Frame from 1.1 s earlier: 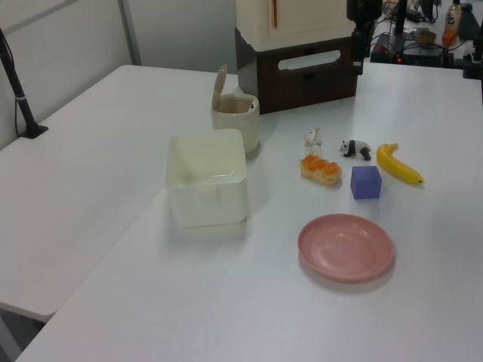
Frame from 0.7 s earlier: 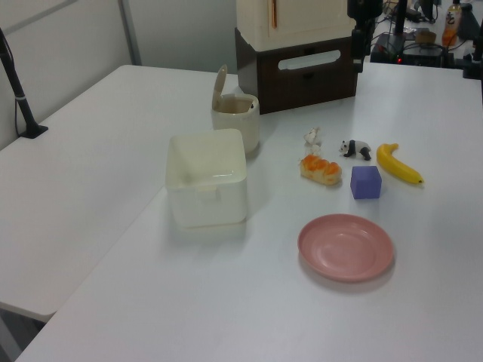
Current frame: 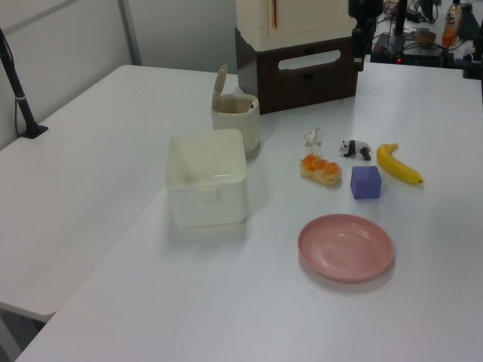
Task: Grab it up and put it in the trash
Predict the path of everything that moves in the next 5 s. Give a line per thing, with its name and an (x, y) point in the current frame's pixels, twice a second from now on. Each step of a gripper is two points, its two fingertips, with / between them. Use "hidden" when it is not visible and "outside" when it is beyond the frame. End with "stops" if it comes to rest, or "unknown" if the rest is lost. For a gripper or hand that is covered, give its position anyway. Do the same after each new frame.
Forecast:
crumpled white paper ball: (312, 137) (312, 137) (312, 137) (312, 137) (312, 137) (311, 136) (298, 109) (271, 81) hidden hidden hidden
gripper: (367, 54)/(358, 70) (355, 60)/(347, 75) (331, 94)/(323, 109) (315, 121)/(307, 137) (313, 129)/(306, 143) (312, 134)/(309, 141) (300, 106)/(297, 113) (274, 74)/(270, 80) (252, 71)/(246, 80) (244, 83)/(236, 95) (261, 91)/(253, 104)

